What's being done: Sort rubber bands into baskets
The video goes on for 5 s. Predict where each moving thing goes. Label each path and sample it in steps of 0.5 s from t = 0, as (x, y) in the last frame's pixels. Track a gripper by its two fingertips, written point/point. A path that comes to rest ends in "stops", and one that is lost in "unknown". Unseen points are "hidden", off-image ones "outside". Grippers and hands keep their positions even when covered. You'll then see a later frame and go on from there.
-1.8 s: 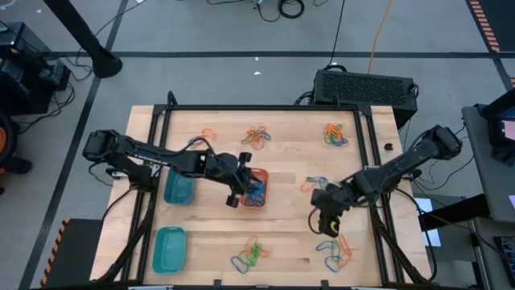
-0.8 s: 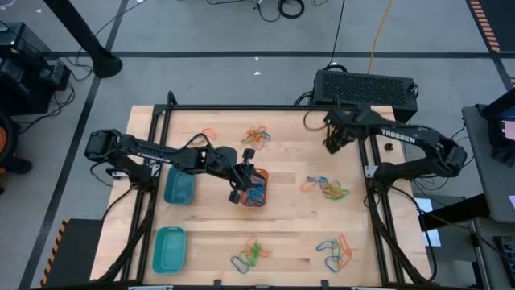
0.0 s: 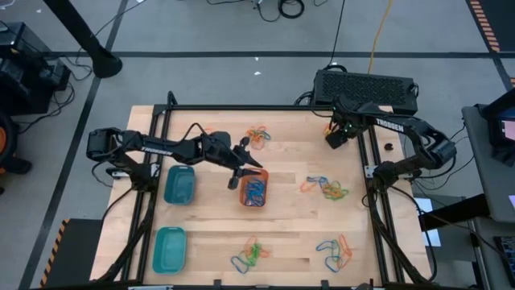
robot's right gripper: (341, 139)/(346, 136) (340, 141)/(344, 138) (340, 140)/(344, 137) (339, 141)/(343, 138) (336, 142)/(339, 137) (340, 141)/(342, 136) (346, 143)/(347, 138) (344, 144)/(345, 140) (344, 137)/(344, 136) (333, 129)/(333, 129) (329, 129)/(329, 129)

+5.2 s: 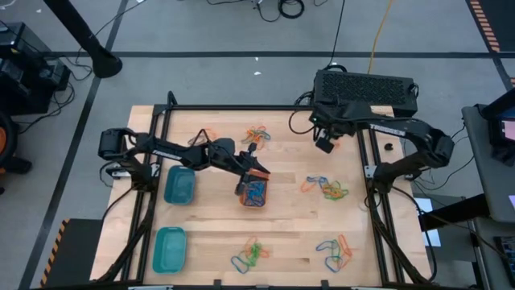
robot's right gripper: (332, 131)/(332, 131) (335, 139)/(335, 139) (325, 137)/(325, 137) (333, 127)/(333, 127) (334, 143)/(334, 143) (331, 145)/(331, 145) (330, 150)/(333, 147) (330, 151)/(334, 148) (330, 154)/(333, 151) (330, 153)/(330, 153) (321, 144)/(321, 144)

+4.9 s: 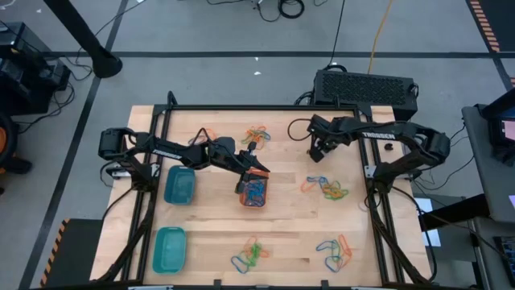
blue rubber band: hidden hidden (282, 172) (280, 175) (279, 175) (277, 175) (274, 174) (262, 188) (257, 188) stops
robot's left gripper: (269, 172)/(268, 178) (272, 174)/(270, 180) (274, 167)/(273, 174) (274, 167)/(273, 174) (274, 167)/(273, 174) (273, 170)/(273, 171) (273, 171)/(273, 171) (258, 187)/(258, 187) (254, 183)/(254, 184) (254, 175)/(254, 181) (239, 168)/(239, 175)
robot's right gripper: (323, 146)/(323, 146) (289, 152)/(289, 152) (279, 169)/(279, 169) (278, 173)/(278, 173) (276, 171)/(276, 171) (275, 170)/(275, 170) (277, 171)/(277, 167) (287, 166)/(288, 161) (287, 164)/(287, 159) (290, 165)/(291, 160) (292, 166)/(293, 161)

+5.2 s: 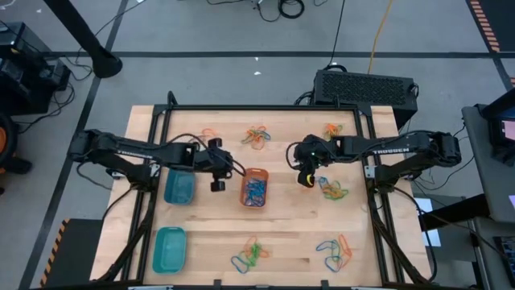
gray rubber band: (314, 180) (314, 180) (314, 180) (314, 180) (314, 180) (313, 179) (310, 175) (303, 172) hidden hidden (326, 148)
robot's left gripper: (231, 162)/(232, 168) (236, 151)/(236, 157) (239, 152)/(240, 158) (239, 152)/(240, 158) (239, 154)/(240, 160) (239, 154)/(240, 160) (239, 154)/(240, 160) (242, 159)/(242, 165) stops
robot's right gripper: (294, 167)/(295, 162) (311, 146)/(314, 142) (319, 149)/(323, 146) (317, 174)/(319, 170) (320, 177)/(322, 173) (320, 178)/(322, 175) (313, 175)/(313, 174) (313, 175)/(313, 175) (320, 183)/(321, 182) (313, 181)/(315, 176) (313, 184)/(315, 179)

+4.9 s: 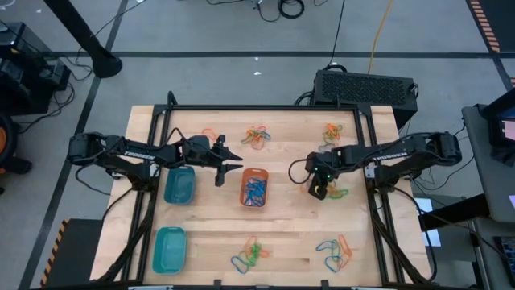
blue rubber band: hidden hidden hidden hidden hidden hidden (291, 183) (287, 185) (287, 187) (287, 187) (281, 189)
robot's left gripper: (243, 160)/(243, 166) (243, 160)/(243, 166) (243, 160)/(243, 166) (243, 160)/(243, 166) (243, 160)/(242, 166) (243, 161)/(243, 167) (256, 175)/(254, 182) (278, 177)/(277, 184) (286, 184)/(283, 191) (285, 187)/(284, 188) (281, 188)/(281, 188)
robot's right gripper: (313, 184)/(315, 179) (315, 187)/(317, 183) (311, 192)/(313, 187) (310, 191)/(312, 186) (311, 192)/(313, 187) (311, 188)/(311, 188) (291, 187)/(291, 187) (288, 191)/(288, 191) (289, 192)/(289, 192) (289, 192)/(289, 192) (291, 196)/(290, 189)

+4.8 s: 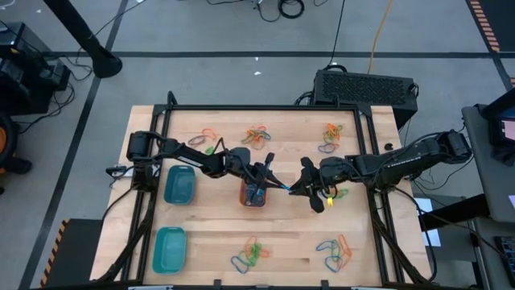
blue rubber band: (286, 188) (272, 190) (257, 188) stops
blue rubber band: (324, 246) (324, 246) (324, 246) (324, 246) (324, 246) (324, 246) hidden hidden hidden (309, 243) (298, 235)
robot's left gripper: (285, 187)/(284, 188) (266, 182)/(266, 182) (250, 183)/(250, 183) (251, 177)/(250, 184) (247, 180)/(245, 188) (247, 202)/(244, 211) (257, 211)/(253, 220) (258, 210)/(255, 219) (258, 208)/(255, 217) (259, 208)/(256, 217) (269, 213)/(266, 223)
robot's right gripper: (289, 194)/(289, 190) (293, 197)/(291, 188) (293, 197)/(291, 188) (293, 197)/(291, 188) (293, 202)/(291, 194) (301, 234)/(298, 226) (314, 261)/(313, 252) (321, 253)/(320, 244) (323, 248)/(323, 248) (313, 249)/(313, 249) (289, 223)/(289, 223)

